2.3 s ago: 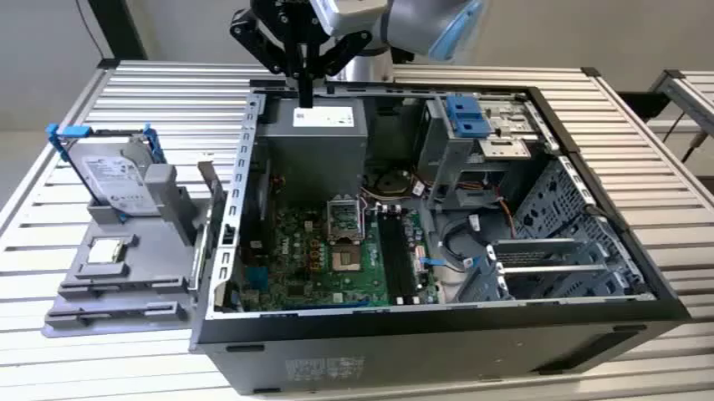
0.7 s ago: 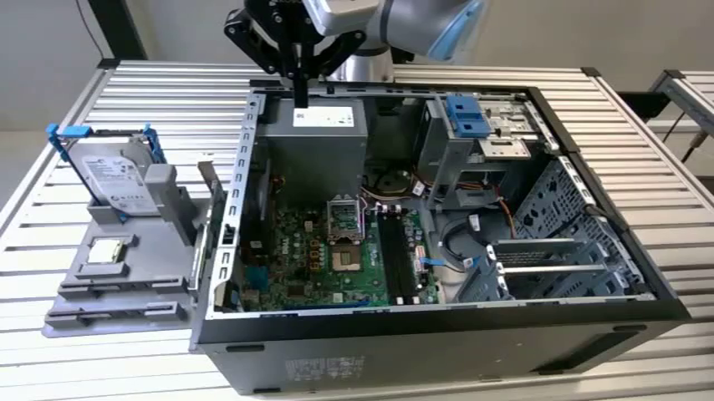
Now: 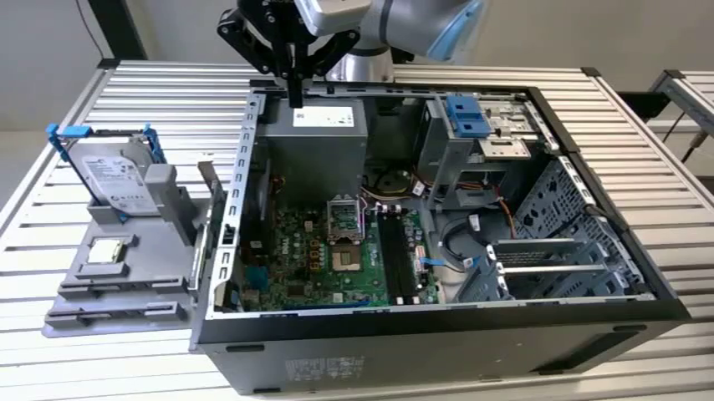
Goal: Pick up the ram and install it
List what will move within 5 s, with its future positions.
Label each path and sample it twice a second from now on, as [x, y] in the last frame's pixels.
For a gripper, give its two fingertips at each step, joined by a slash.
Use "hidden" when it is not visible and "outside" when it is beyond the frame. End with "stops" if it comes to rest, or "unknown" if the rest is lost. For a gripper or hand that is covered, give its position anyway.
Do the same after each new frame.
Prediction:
gripper: [296, 102]/[296, 102] [290, 102]/[290, 102] [283, 102]/[283, 102] [276, 102]/[276, 102] [269, 102]/[269, 102] [262, 102]/[262, 102] [254, 102]/[254, 102] [247, 102]/[247, 102] [239, 102]/[239, 102] [231, 102]/[231, 102] [222, 102]/[222, 102]

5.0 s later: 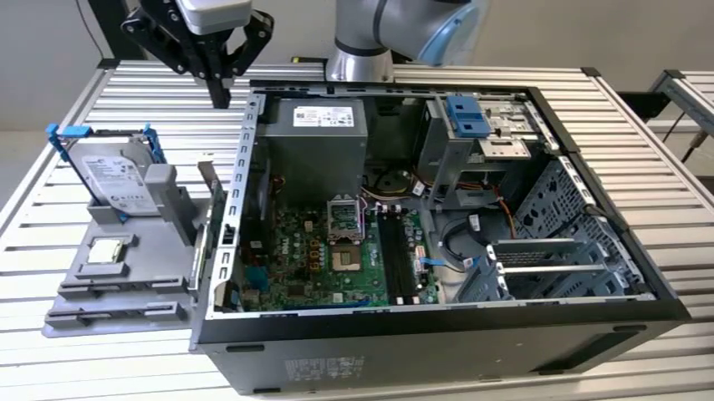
gripper: [222, 102]/[222, 102] [212, 102]/[212, 102] [203, 102]/[203, 102] [194, 102]/[194, 102] [185, 102]/[185, 102] [178, 102]/[178, 102] [167, 102]/[167, 102] [151, 102]/[151, 102] [141, 102]/[141, 102] [131, 102]/[131, 102] [116, 102]/[116, 102]

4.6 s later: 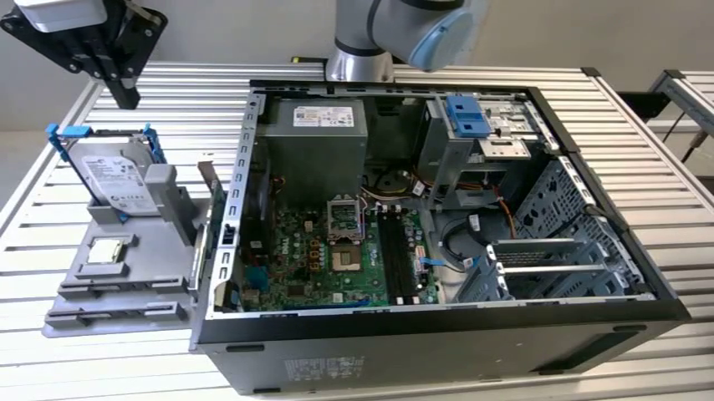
gripper: [128, 102]/[128, 102] [114, 102]/[114, 102] [108, 102]/[108, 102] [102, 101]/[102, 101] [92, 101]/[92, 101] [82, 101]/[82, 101] [80, 101]/[80, 101] [79, 102]/[79, 102] [77, 103]/[77, 103] [75, 106]/[75, 106] [72, 109]/[72, 109]

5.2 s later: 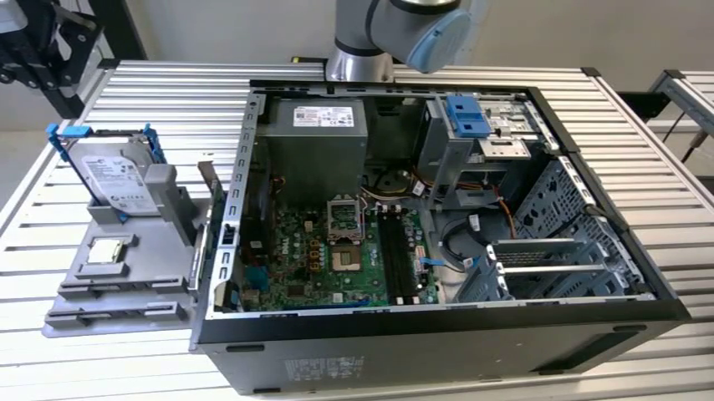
gripper: [70, 110]/[70, 110] [67, 114]/[67, 114] [63, 118]/[63, 118] [59, 122]/[59, 122] [55, 126]/[55, 126] [49, 132]/[49, 132] [43, 139]/[43, 139] [35, 146]/[35, 146] [31, 151]/[31, 151] [27, 157]/[27, 157] [26, 158]/[26, 158]

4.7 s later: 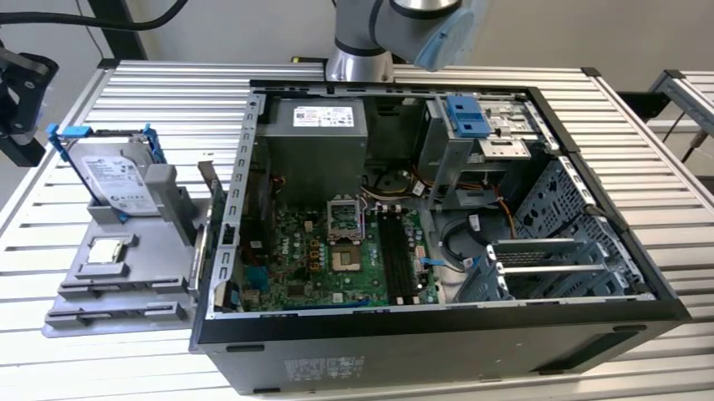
gripper: [26, 158]/[26, 158] [26, 158]/[26, 158] [25, 159]/[25, 159] [23, 162]/[23, 162] [21, 165]/[21, 165] [20, 167]/[20, 167] [17, 172]/[17, 172] [13, 177]/[13, 177] [9, 184]/[9, 184] [6, 189]/[6, 189] [5, 190]/[5, 190]

